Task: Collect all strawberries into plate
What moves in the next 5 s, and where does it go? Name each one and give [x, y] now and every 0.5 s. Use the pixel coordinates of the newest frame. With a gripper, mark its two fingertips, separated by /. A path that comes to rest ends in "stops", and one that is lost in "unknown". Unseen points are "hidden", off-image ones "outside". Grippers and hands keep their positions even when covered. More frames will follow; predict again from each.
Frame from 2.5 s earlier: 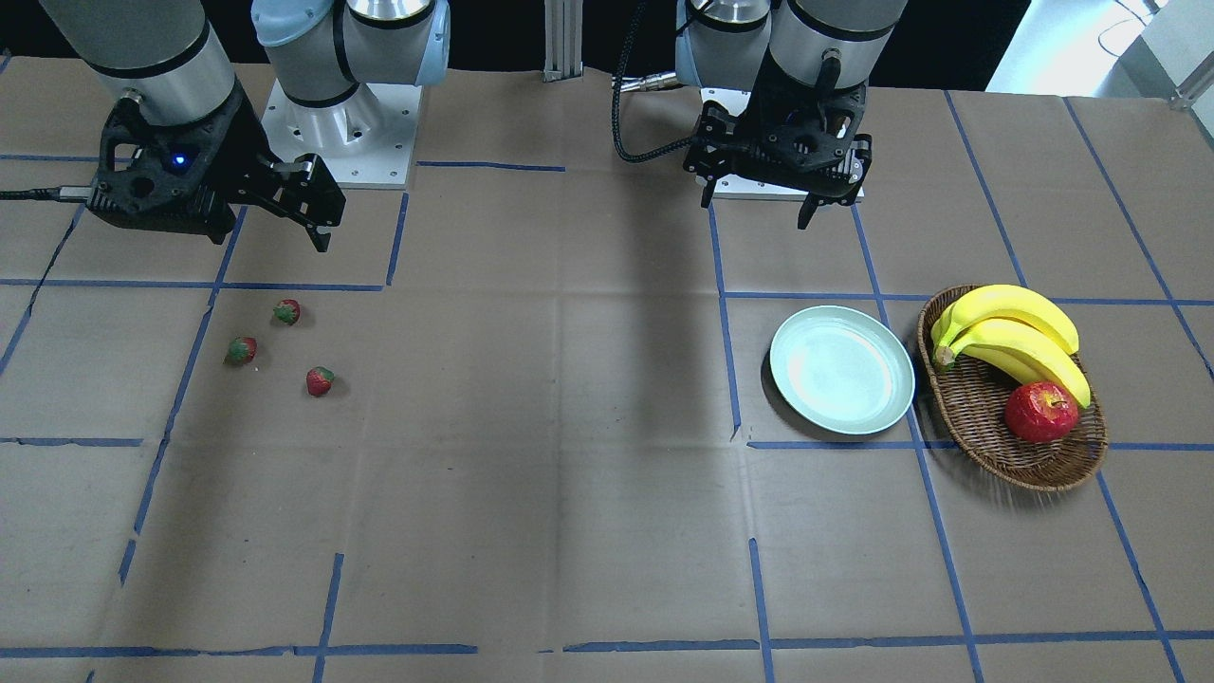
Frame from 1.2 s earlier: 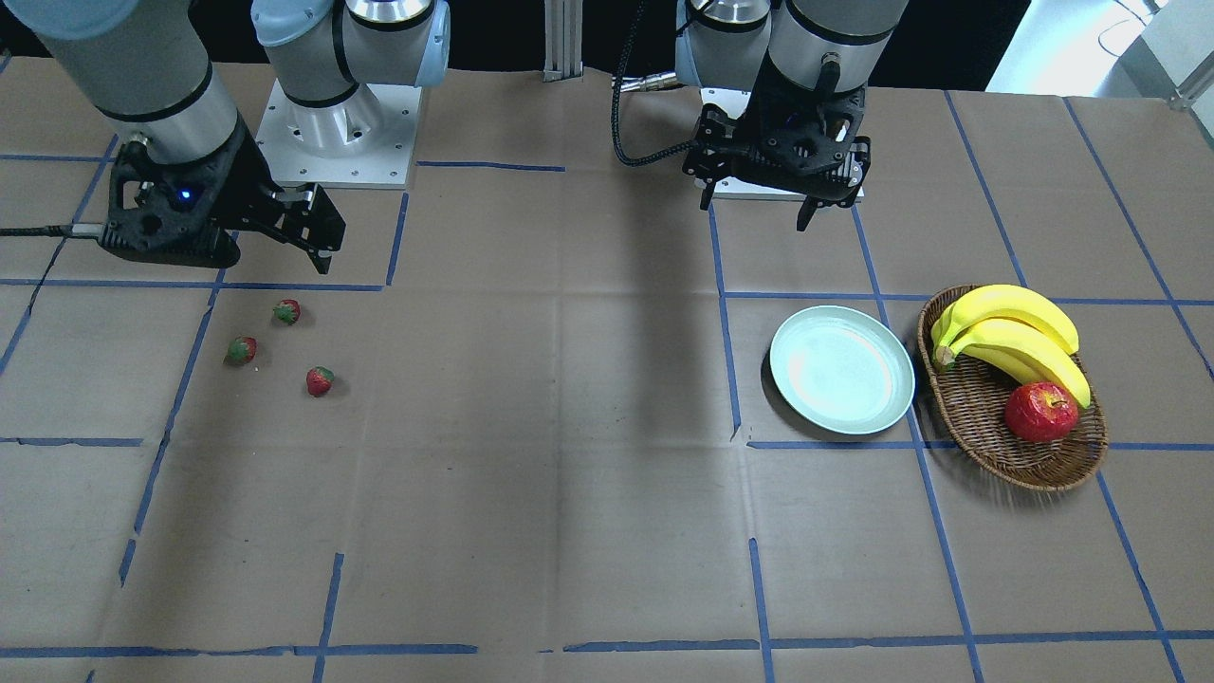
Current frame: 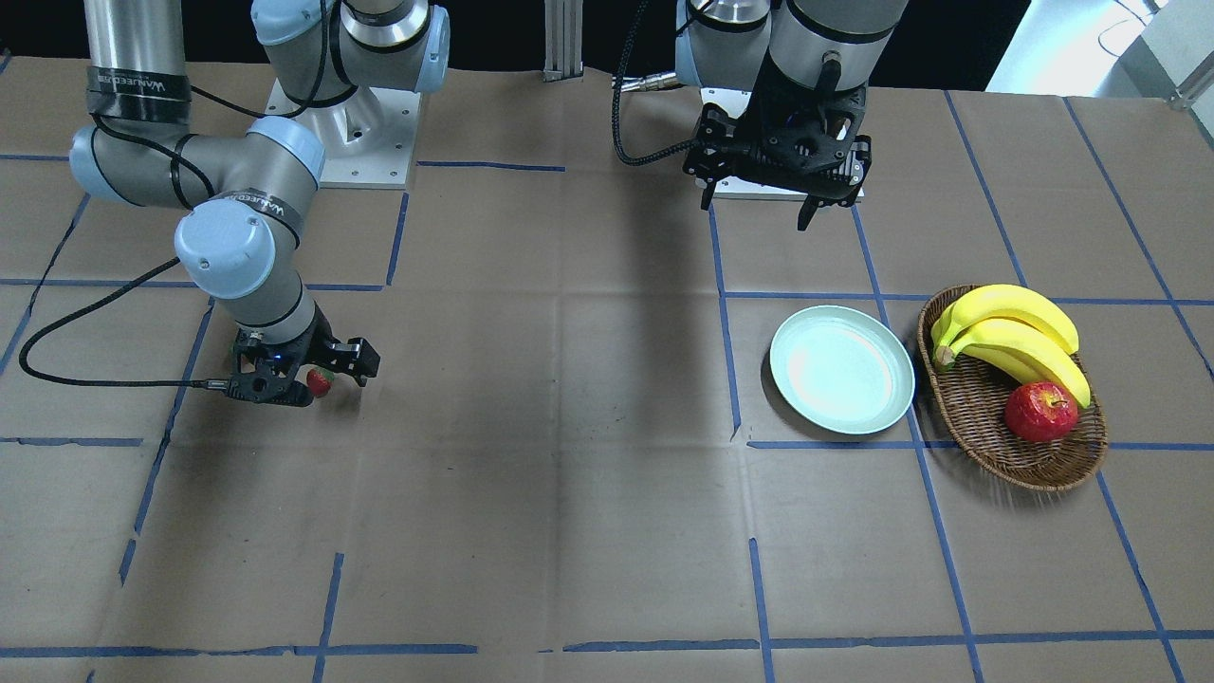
red strawberry: [319, 381] [319, 381] [308, 392] [297, 403] [323, 409] [398, 406] hidden hidden hidden [550, 452] [550, 452]
robot's left gripper: [796, 225]/[709, 206] [796, 225]/[709, 206] [796, 226]/[709, 207] [796, 226]/[709, 207] [796, 225]/[708, 206] [795, 226]/[708, 207] [796, 226]/[709, 207] [797, 227]/[710, 208] [797, 226]/[709, 207] [807, 229]/[720, 211] [782, 298]/[702, 281]
robot's right gripper: [363, 380]/[298, 373] [361, 384]/[299, 376] [346, 391]/[314, 387] [330, 402]/[306, 399] [336, 414]/[309, 412] [491, 425]/[465, 424] [574, 456]/[549, 455] [588, 448]/[546, 445] [571, 426]/[499, 418] [448, 384]/[367, 376] [339, 328]/[262, 322]

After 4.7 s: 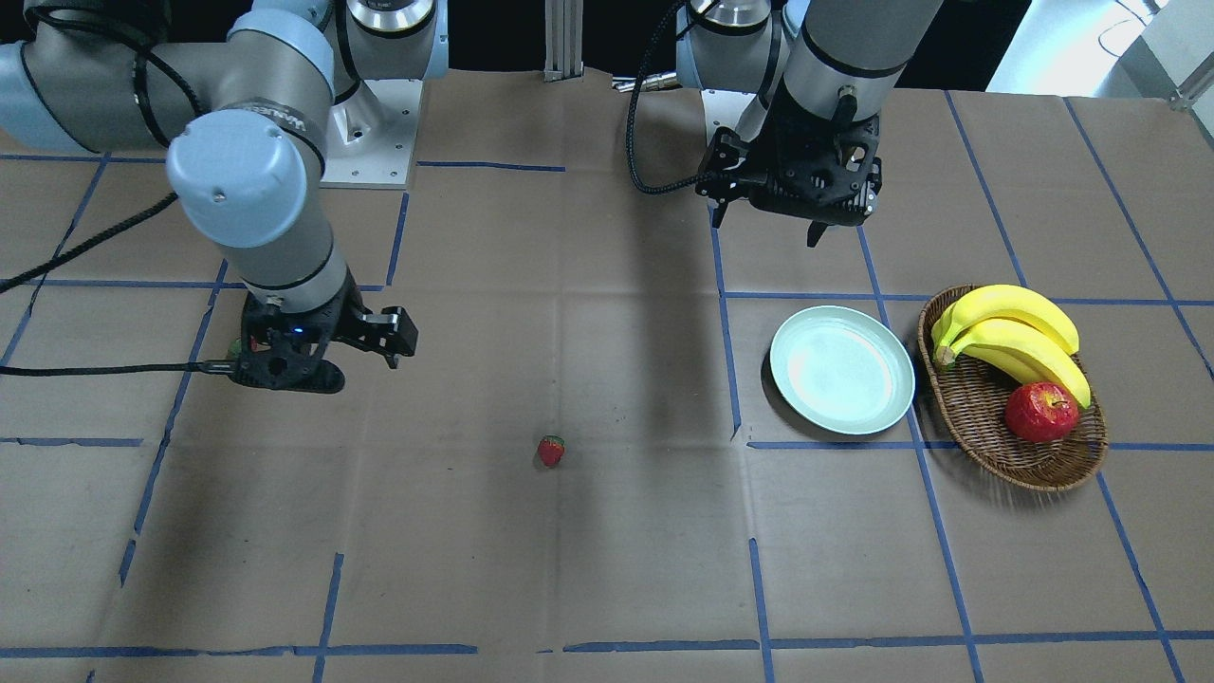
strawberry with green cap: hidden hidden [286, 311] [286, 311] [286, 311] [286, 311] [276, 315] [262, 320] hidden hidden hidden
robot's left gripper: [805, 241]/[719, 223] [761, 341]/[683, 325] [670, 416]/[597, 400] [624, 450]/[555, 431] [599, 457]/[534, 438] [586, 457]/[529, 440] [575, 457]/[539, 446] [588, 458]/[565, 451] [745, 396]/[720, 388] [842, 362]/[820, 355] [876, 367]/[830, 355]
robot's right gripper: [397, 362]/[317, 355] [321, 316]/[247, 312] [319, 306]/[255, 303] [328, 302]/[269, 299] [319, 312]/[267, 309] [310, 319]/[273, 317] [306, 318]/[281, 317] [293, 324]/[271, 323] [260, 343]/[235, 342] [316, 393]/[290, 393] [514, 437]/[489, 436]

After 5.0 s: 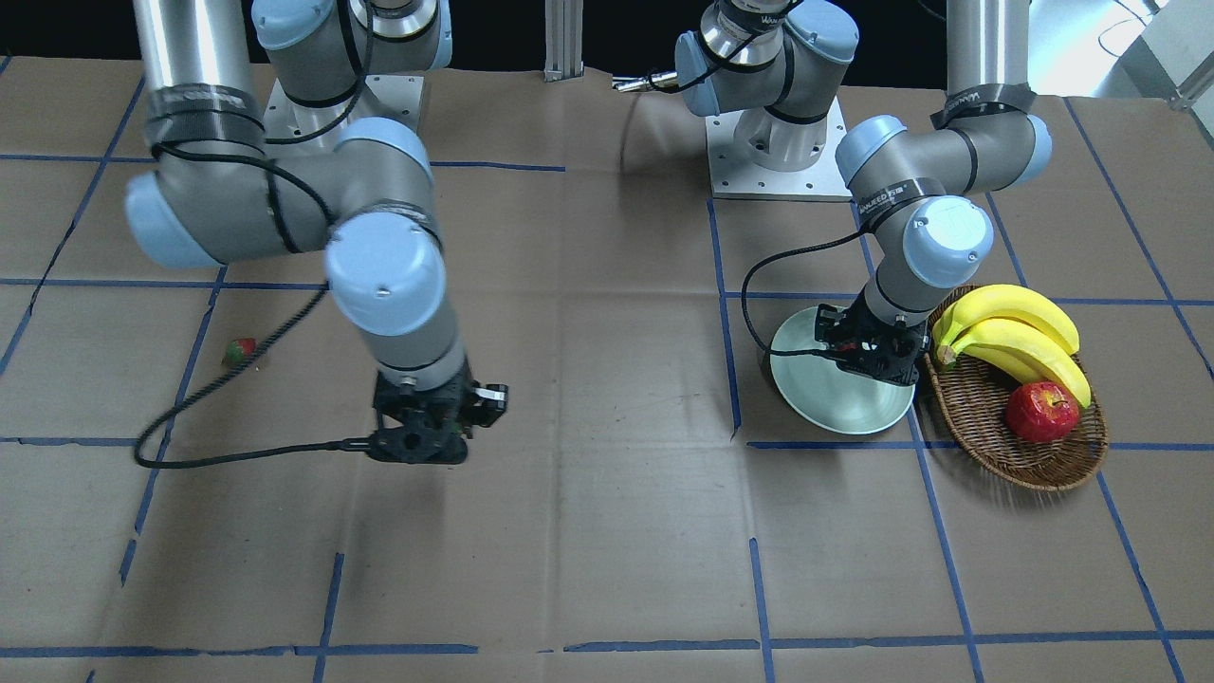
strawberry with green cap: [241, 351] [241, 351] [241, 351] [241, 351] [241, 351] [241, 351] [241, 351] [235, 352] [229, 354] [235, 358] [302, 380]
robot's left gripper: [872, 366]/[830, 355] [882, 373]/[819, 357] [860, 373]/[795, 359] [823, 369]/[756, 361] [742, 385]/[675, 379] [630, 435]/[563, 425] [599, 450]/[538, 440] [596, 454]/[539, 445] [579, 453]/[556, 449] [672, 430]/[649, 425] [836, 394]/[813, 388]
robot's right gripper: [503, 435]/[477, 434] [574, 447]/[551, 446] [586, 446]/[541, 443] [538, 414]/[463, 406] [356, 372]/[274, 368] [246, 345]/[171, 347] [268, 347]/[202, 348] [275, 347]/[216, 348] [258, 354]/[236, 354] [231, 364]/[206, 364] [259, 380]/[232, 379]

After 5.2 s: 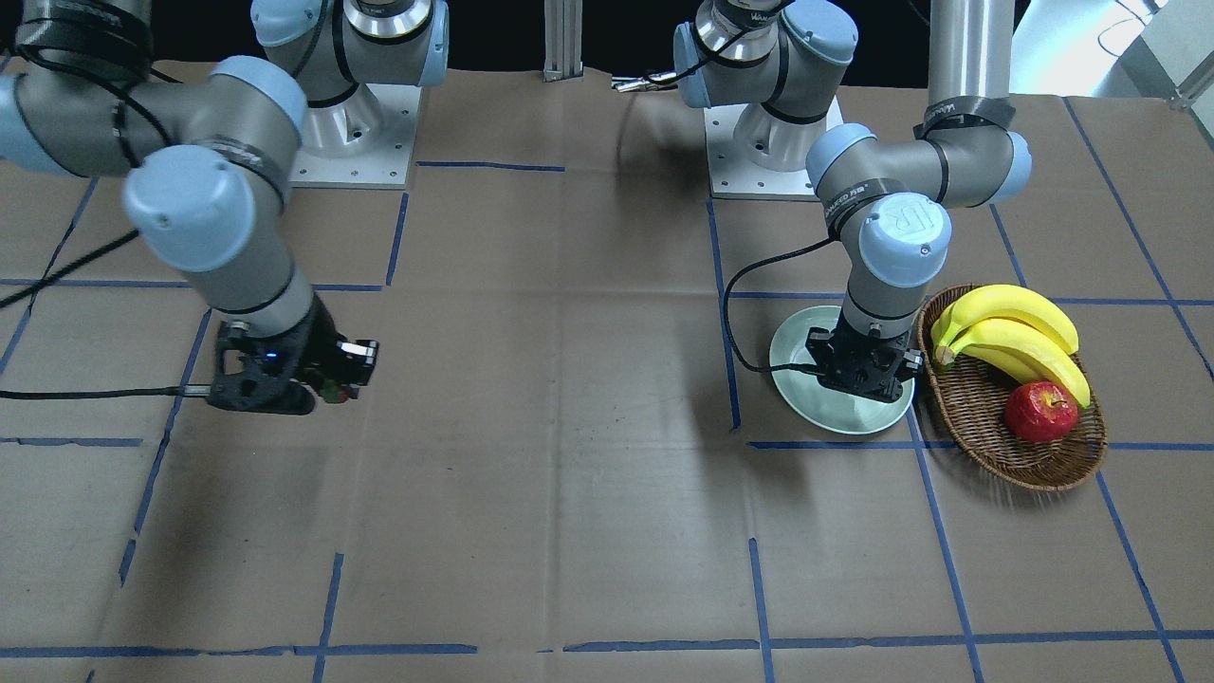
strawberry with green cap: [334, 391] hidden hidden hidden hidden [567, 446] [567, 446] [567, 446] [611, 436] [665, 424] [762, 387]
robot's left gripper: [862, 390]/[839, 384] [878, 392]/[818, 376] [851, 398]/[793, 380] [832, 396]/[767, 382] [759, 392]/[693, 379] [658, 429]/[591, 416] [617, 442]/[551, 428] [599, 454]/[541, 441] [582, 457]/[555, 451] [627, 451]/[603, 445] [785, 391]/[762, 385]
robot's right gripper: [354, 392]/[327, 390] [541, 425]/[516, 422] [579, 443]/[555, 440] [577, 440]/[520, 430] [435, 366]/[351, 356] [342, 234]/[248, 235] [345, 193]/[251, 193] [350, 198]/[258, 199] [347, 199]/[256, 200] [335, 203]/[241, 201] [335, 203]/[241, 202]

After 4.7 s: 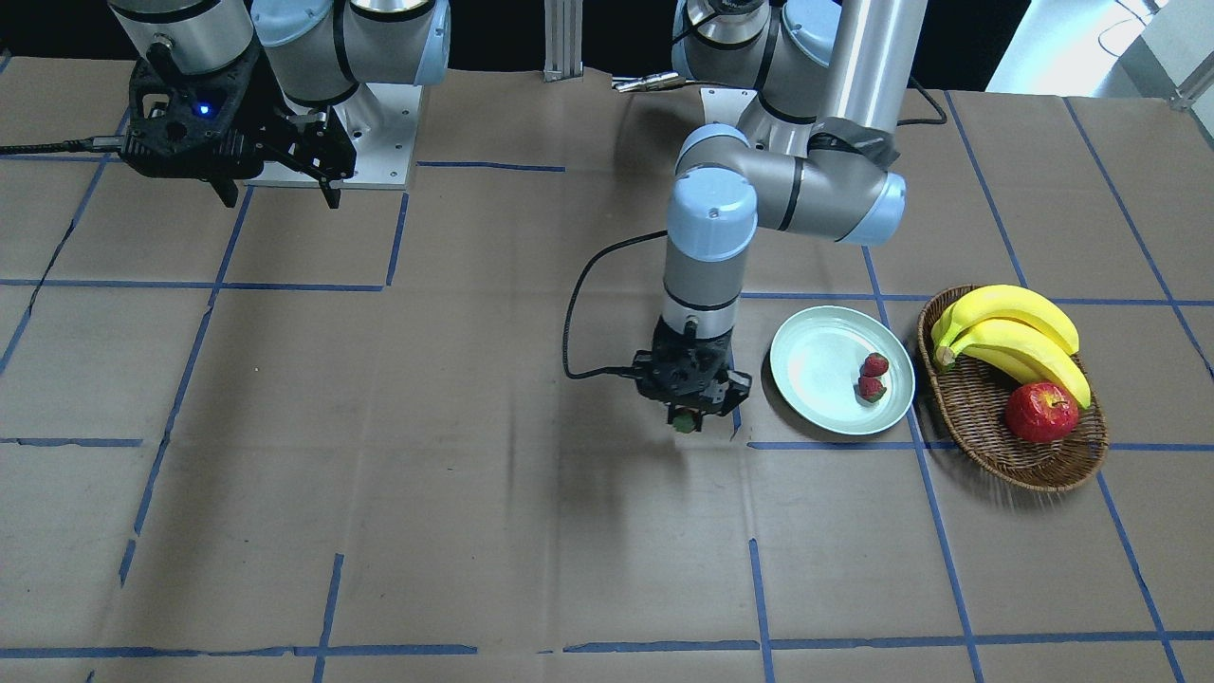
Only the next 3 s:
strawberry with green cap: [685, 419] [809, 368] [822, 360] stops
robot's left gripper: [690, 431]/[666, 425] [822, 378]/[799, 371] [846, 368]/[813, 359] [852, 340]/[788, 326] [828, 274]/[752, 263] [792, 220]/[710, 211] [790, 222]/[707, 213]

